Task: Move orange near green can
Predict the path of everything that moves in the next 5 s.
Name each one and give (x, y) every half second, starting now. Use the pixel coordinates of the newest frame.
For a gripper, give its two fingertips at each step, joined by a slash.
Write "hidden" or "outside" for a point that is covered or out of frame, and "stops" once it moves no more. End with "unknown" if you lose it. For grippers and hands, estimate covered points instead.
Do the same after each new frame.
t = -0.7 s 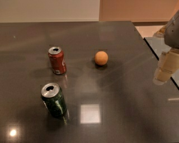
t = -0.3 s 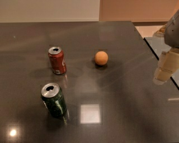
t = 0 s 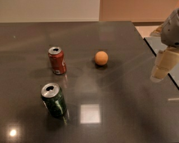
robot gripper: (155, 80)/(151, 35) (148, 77)/(144, 36) (142, 75)/(139, 37) (135, 72)/(133, 38) (123, 70)/(122, 39) (113, 69)/(112, 40) (106, 70)/(104, 42) (103, 71)/(102, 45) (101, 68)/(100, 49) (100, 65)/(99, 53) (100, 63)/(100, 51)

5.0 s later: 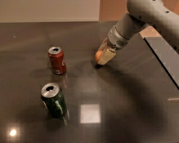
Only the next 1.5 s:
orange: (102, 57) (102, 54) (103, 50) (105, 46)
robot gripper: (100, 63)/(100, 51) (101, 61)/(100, 48) (103, 57)/(101, 43) (104, 54)/(102, 39)

